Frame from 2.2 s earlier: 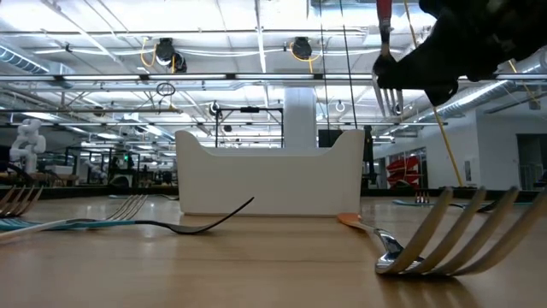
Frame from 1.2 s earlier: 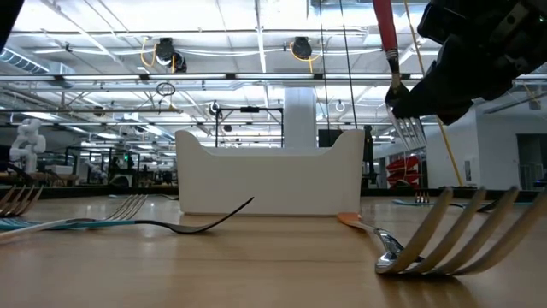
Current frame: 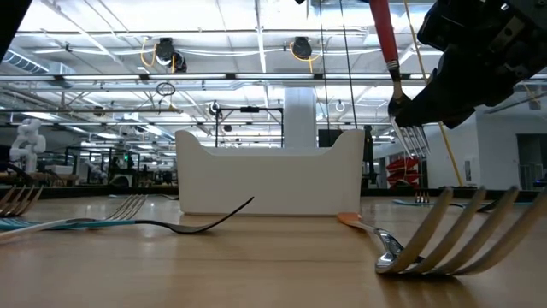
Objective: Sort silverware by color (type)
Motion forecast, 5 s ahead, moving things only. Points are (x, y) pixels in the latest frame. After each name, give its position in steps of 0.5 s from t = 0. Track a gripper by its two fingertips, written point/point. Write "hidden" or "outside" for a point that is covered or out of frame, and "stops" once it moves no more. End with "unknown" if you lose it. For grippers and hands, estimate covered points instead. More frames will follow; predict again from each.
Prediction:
red-handled fork: (395, 73) (367, 70) (339, 68) (321, 63) (309, 66) (297, 107) (304, 135) (309, 152) hidden hidden hidden
white plastic bin: (270, 178) (258, 178) (247, 178) (242, 178) stops
robot's left gripper: (378, 1)/outside outside (324, 30)/(325, 28) outside (286, 30)/(287, 29) (269, 79)/(271, 77) (277, 110)/(280, 108) (291, 124)/(294, 122) (294, 134)/(303, 132) (277, 111)/(291, 110) (182, 90)/(194, 94)
robot's right gripper: (400, 120)/(399, 120) (397, 117)/(396, 121) (411, 147)/(410, 150) (408, 142)/(406, 143) (414, 115)/(409, 118) (413, 112)/(410, 113) (411, 112)/(409, 112) (412, 114)/(411, 114) (412, 114)/(411, 114) (413, 116)/(411, 115) (403, 129)/(406, 125)

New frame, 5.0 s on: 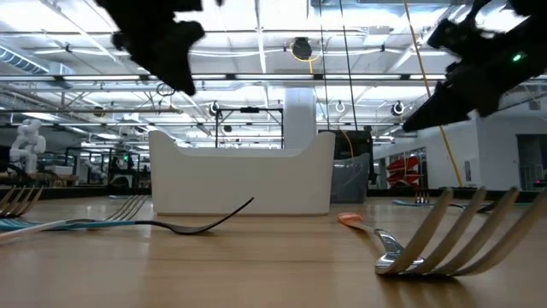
white plastic bin: (242, 178) (242, 178) (242, 178) (242, 178) (246, 178) (253, 178) (260, 178) (266, 178) (271, 178) stops
grey plastic bin: (316, 179) (316, 179) (294, 179) hidden hidden hidden hidden hidden hidden hidden hidden
robot's left gripper: (182, 90)/(194, 94) (132, 123)/(140, 131) (118, 139)/(125, 148) (133, 141)/(137, 149) (134, 146)/(133, 157) (152, 162)/(151, 166) (181, 156)/(181, 159) (172, 151)/(172, 153) (155, 89)/(153, 88) outside outside
robot's right gripper: (403, 129)/(406, 125) (386, 152)/(386, 152) (351, 157)/(351, 157) (339, 151)/(339, 151) (367, 128)/(367, 128) (391, 115)/(391, 115) (390, 112)/(390, 112) (397, 115)/(396, 115) (441, 70)/(439, 72) outside/(532, 10) outside/(436, 99)

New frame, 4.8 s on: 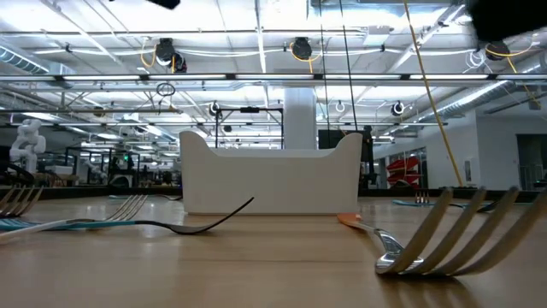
orange-handled fork: (423, 240) (423, 240) (402, 237) (380, 234) (360, 230) (360, 231) (366, 219) (417, 161) (489, 136) (478, 67) (447, 6)
robot's left gripper: (179, 3)/outside outside outside outside outside outside outside outside outside outside outside
robot's right gripper: outside/(462, 31) outside/(443, 147) (445, 218)/(375, 170) (407, 222)/(384, 198) (407, 212)/(377, 185) (363, 223)/(336, 183) (350, 242)/(346, 235) (434, 87)/(433, 87) outside stops

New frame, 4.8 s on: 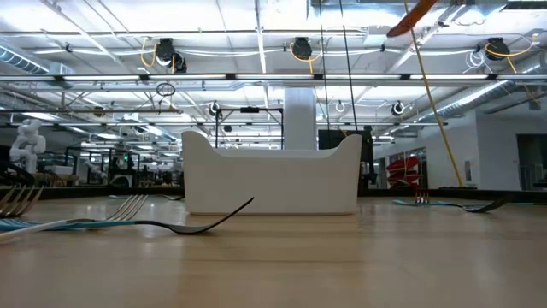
orange-handled fork: (444, 2) (450, 12) (415, 2) hidden hidden hidden hidden hidden hidden hidden hidden

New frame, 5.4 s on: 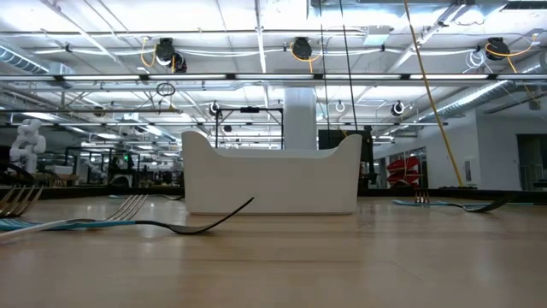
orange-handled fork: hidden (299, 16) (283, 47) (265, 80) (264, 105) (264, 116) (262, 120) (261, 121) hidden hidden hidden
robot's left gripper: outside (248, 38)/(249, 39) (219, 84)/(219, 84) (217, 99)/(217, 99) (212, 118)/(213, 118) (213, 132)/(213, 132) (213, 132)/(213, 133) (211, 133)/(211, 135) (211, 130)/(213, 136) (206, 127)/(206, 133) (170, 76)/(166, 78)

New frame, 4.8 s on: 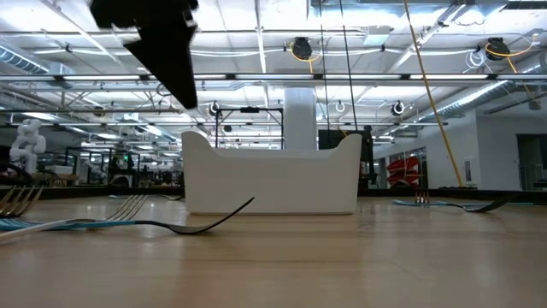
orange-handled fork: (9, 207) (9, 207) (9, 207) (9, 207) (9, 207) (9, 207) (9, 207) (46, 166) (108, 98) (170, 29) (227, 3)
robot's left gripper: (193, 102)/(192, 106) (109, 31)/(94, 25) outside (38, 73)/(23, 81) (37, 104)/(18, 137) outside (36, 174)/(23, 209) (38, 200)/(36, 206) (80, 132)/(80, 132) outside outside

